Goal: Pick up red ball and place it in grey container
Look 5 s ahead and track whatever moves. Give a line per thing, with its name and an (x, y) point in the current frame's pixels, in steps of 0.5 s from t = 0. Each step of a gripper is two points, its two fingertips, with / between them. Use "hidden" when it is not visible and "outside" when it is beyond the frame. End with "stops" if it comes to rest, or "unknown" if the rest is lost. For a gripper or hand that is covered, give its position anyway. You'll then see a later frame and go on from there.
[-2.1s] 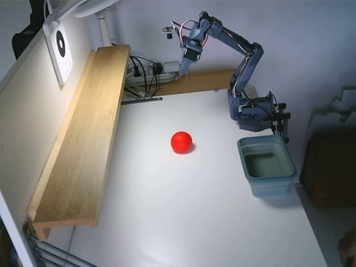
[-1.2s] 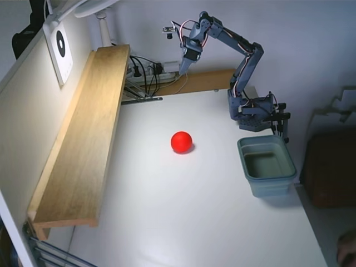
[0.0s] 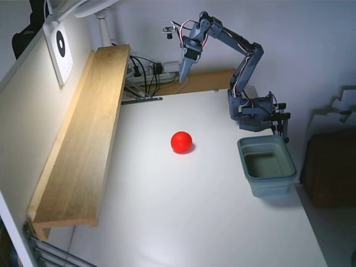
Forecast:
gripper: (180, 75)/(179, 84) (181, 79)/(184, 90) (183, 85)/(192, 95) (183, 83)/(190, 94) (182, 86)/(190, 97) (178, 92)/(185, 102) (171, 95)/(178, 106) (164, 99)/(171, 110) (164, 99)/(170, 110) (164, 101)/(171, 113) (165, 111)/(172, 122)

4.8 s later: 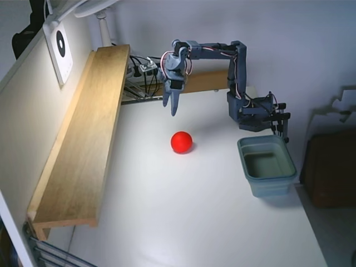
red ball: (181, 142) (181, 142) (181, 142) (181, 142) (181, 142) (181, 142) (182, 142) (180, 142) (180, 141) (181, 140) (177, 120)
gripper: (165, 107)/(172, 119) (167, 116)/(174, 128) (169, 126)/(176, 138) (170, 132)/(177, 145) (171, 135)/(180, 148) (172, 137)/(180, 149) (172, 142)/(181, 154) (173, 144)/(180, 153) (173, 144)/(179, 153) (174, 143)/(180, 151) (169, 124)/(176, 131)

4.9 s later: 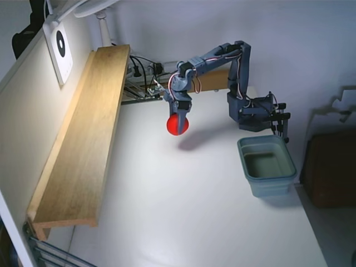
red ball: (177, 124) (173, 103) (183, 107) (213, 115) (243, 118) (256, 119) (256, 119) (256, 126) (259, 142) (263, 161) (266, 165)
gripper: (171, 128)/(177, 136) (167, 107)/(173, 114) (172, 110)/(181, 117) (202, 123)/(219, 127) (246, 128)/(267, 128) (248, 128)/(269, 128) (248, 128)/(269, 128) (248, 139)/(269, 139) (248, 145)/(278, 145) (248, 147)/(278, 146) (233, 143)/(260, 144)

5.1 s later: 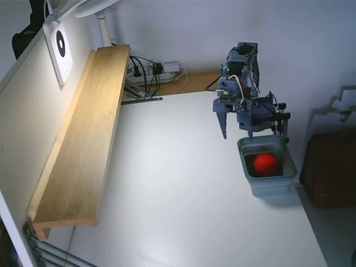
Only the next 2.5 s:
gripper: (228, 141)/(252, 144) (201, 128)/(216, 133) (183, 108)/(188, 112) (178, 90)/(179, 92) (180, 81)/(180, 81) (181, 78)/(181, 78)

